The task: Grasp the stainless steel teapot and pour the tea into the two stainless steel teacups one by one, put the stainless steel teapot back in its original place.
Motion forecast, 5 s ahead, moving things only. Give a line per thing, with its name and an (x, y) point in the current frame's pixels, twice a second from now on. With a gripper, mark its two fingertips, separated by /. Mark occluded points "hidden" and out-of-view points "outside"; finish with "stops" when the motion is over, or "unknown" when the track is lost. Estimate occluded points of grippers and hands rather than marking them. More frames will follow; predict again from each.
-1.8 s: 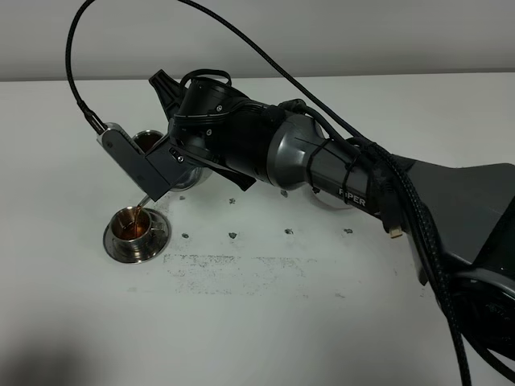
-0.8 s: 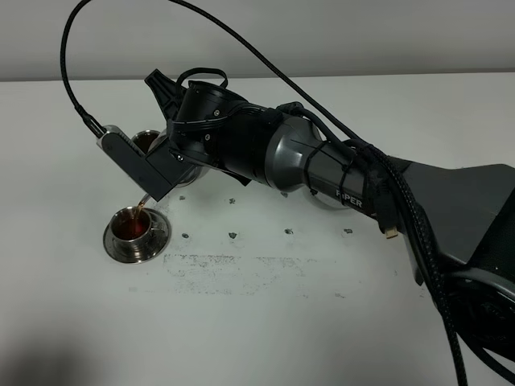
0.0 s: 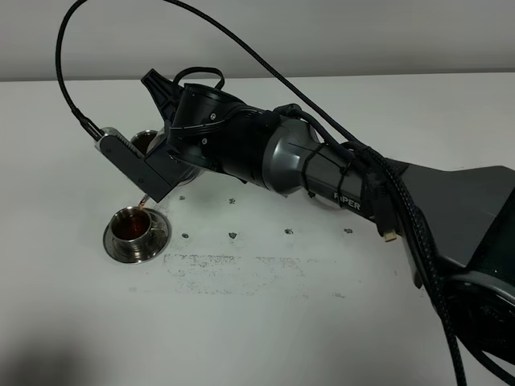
stainless steel teapot: (177, 154) (176, 155) (176, 155) (179, 156) (183, 161) (176, 186) (197, 216) (199, 234) (208, 242) (265, 208) (322, 173)
black robot gripper: (204, 145)/(197, 137) (204, 146)/(196, 138) (204, 146)/(196, 138) (209, 149)/(203, 140) (216, 158)/(212, 147) (215, 189)/(216, 177) (230, 240)/(237, 231) (234, 255)/(241, 247) (245, 260)/(251, 252) (296, 228)/(303, 220) (347, 196)/(355, 189)

